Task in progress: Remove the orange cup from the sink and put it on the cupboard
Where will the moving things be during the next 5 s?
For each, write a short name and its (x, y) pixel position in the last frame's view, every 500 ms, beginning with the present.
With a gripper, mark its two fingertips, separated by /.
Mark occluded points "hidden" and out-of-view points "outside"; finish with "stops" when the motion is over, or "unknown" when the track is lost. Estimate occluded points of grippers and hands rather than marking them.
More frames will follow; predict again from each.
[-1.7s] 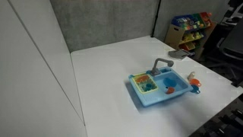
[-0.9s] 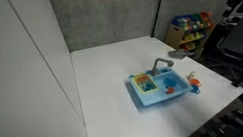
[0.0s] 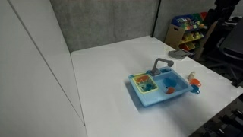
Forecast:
gripper: (216, 31)/(205, 34) (200, 43)/(190, 45) (197, 49)/(187, 51) (196, 50)/(186, 52) (194, 53)/(184, 56) (191, 61)/(183, 64) (185, 66)/(179, 70) (181, 70)/(175, 76) (178, 74)/(174, 80) (176, 77)/(172, 84) (176, 79)/(173, 87)

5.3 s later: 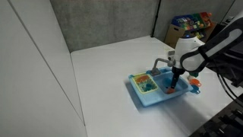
small orange cup: (170, 91) (171, 91) (171, 90) (172, 89) (172, 85) (174, 78) (176, 73) (180, 69) (185, 65) stops
gripper: (176, 80)/(173, 88) (176, 81)/(173, 89) (175, 84)/(173, 89) (173, 86)/(173, 87) (174, 82)/(173, 82) (176, 74)/(175, 75) (178, 70)/(178, 70) (183, 66)/(183, 66) (189, 63)/(189, 63) (191, 63)/(191, 63) (189, 64)/(189, 65)

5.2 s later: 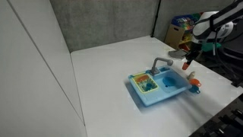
small orange cup: (186, 66) (186, 66) (187, 63) (186, 66) (185, 71) (184, 74) stops
gripper: (189, 64)/(188, 64) (189, 64)/(189, 64) (191, 62)/(191, 62) (189, 65)/(189, 65) (188, 70)/(187, 70) (187, 73)/(186, 73) (187, 73)/(185, 73) (191, 70)/(184, 72) (195, 65)/(186, 66) (198, 61)/(189, 63) (202, 61)/(193, 64)

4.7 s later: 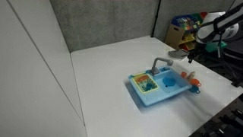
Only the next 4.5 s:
gripper: (199, 60)/(190, 63) (204, 62)/(196, 66) (208, 63)/(200, 67) (208, 64)/(200, 68) (207, 67)/(200, 71) (210, 65)/(204, 70) (219, 62)/(212, 68) (226, 55)/(220, 61) (232, 48)/(226, 53) (239, 41)/(233, 45)

